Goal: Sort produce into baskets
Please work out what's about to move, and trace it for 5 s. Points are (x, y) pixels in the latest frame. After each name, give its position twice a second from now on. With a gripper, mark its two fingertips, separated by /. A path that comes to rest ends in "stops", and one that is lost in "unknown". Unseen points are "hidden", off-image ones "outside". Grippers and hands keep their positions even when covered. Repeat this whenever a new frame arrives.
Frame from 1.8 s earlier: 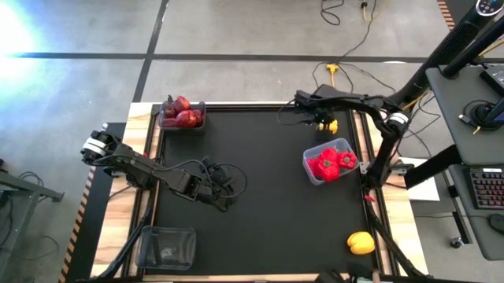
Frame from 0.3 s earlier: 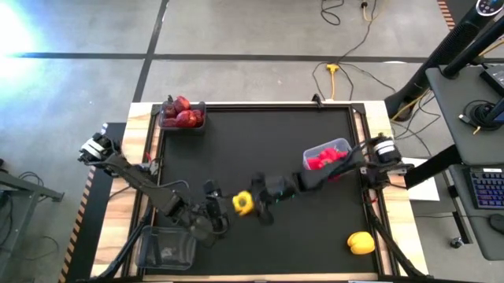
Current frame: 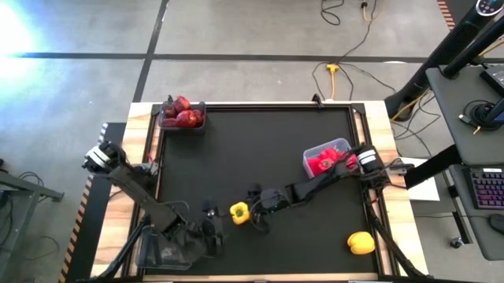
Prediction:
yellow bell pepper: (240, 213) (239, 214) (239, 214) (237, 212) (220, 213) (192, 238) (184, 250) stops
left gripper: (228, 214)/(227, 231) (225, 203)/(235, 226) (232, 208)/(239, 218) (234, 208)/(238, 214) (218, 209)/(221, 214) (192, 232)/(193, 237) (185, 242)/(183, 249) (187, 239)/(183, 254) (186, 234)/(181, 254) (184, 230)/(180, 250) (211, 211)/(211, 226)
right gripper: (242, 218)/(239, 210) (240, 219)/(237, 211) (240, 219)/(237, 211) (247, 219)/(242, 203) (254, 212)/(250, 200) (254, 212)/(250, 200) (254, 212)/(250, 200) (254, 212)/(250, 200) (267, 217)/(262, 200) (322, 239)/(315, 220) (350, 248)/(344, 229)

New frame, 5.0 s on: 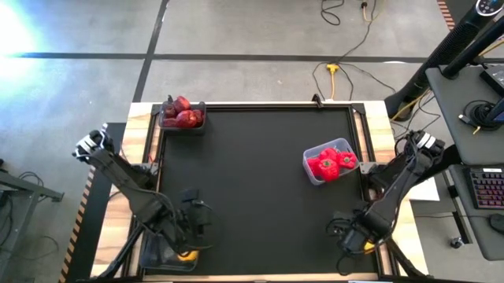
yellow bell pepper: (361, 243) hidden hidden hidden (324, 237) (269, 230) (254, 215) (251, 210) stops
left gripper: (211, 211)/(211, 226) (226, 204)/(228, 215) (231, 191)/(233, 202) (234, 183)/(236, 193) (234, 183)/(236, 193) (218, 184)/(220, 193) (214, 184)/(217, 193) (218, 198)/(226, 210) (229, 199)/(239, 218) (244, 199)/(244, 218) (253, 204)/(246, 219)
right gripper: (350, 248)/(344, 229) (361, 252)/(355, 233) (360, 252)/(356, 234) (359, 251)/(356, 234) (324, 244)/(320, 228) (270, 238)/(266, 221) (255, 224)/(252, 206) (251, 223)/(246, 200) (262, 233)/(267, 212) (269, 233)/(281, 214) (272, 231)/(282, 211)

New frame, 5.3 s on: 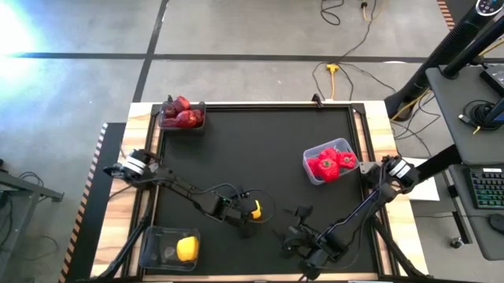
yellow bell pepper: (187, 248) (187, 248) (187, 248) (189, 255) stops
yellow bell pepper: (250, 210) (215, 221) (180, 232) (168, 245) (167, 249) stops
left gripper: (256, 205)/(250, 218) (220, 216)/(214, 229) (184, 226)/(177, 240) (172, 237)/(165, 252) (176, 233)/(169, 251) (194, 203)/(189, 222) (217, 158)/(215, 172) (212, 148)/(214, 157) (211, 149)/(214, 156) (208, 151)/(210, 157) (203, 155)/(204, 162)
right gripper: (273, 230)/(283, 209) (273, 231)/(282, 212) (273, 232)/(280, 216) (272, 236)/(277, 220) (273, 237)/(276, 221) (267, 221)/(268, 203) (275, 188)/(273, 170) (306, 177)/(303, 163) (308, 175)/(311, 163) (312, 176)/(312, 165) (318, 174)/(316, 163)

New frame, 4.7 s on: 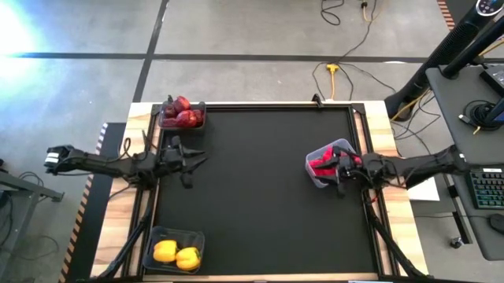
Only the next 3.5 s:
left gripper: (206, 152)/(208, 158) (201, 157)/(202, 164) (202, 159)/(203, 166) stops

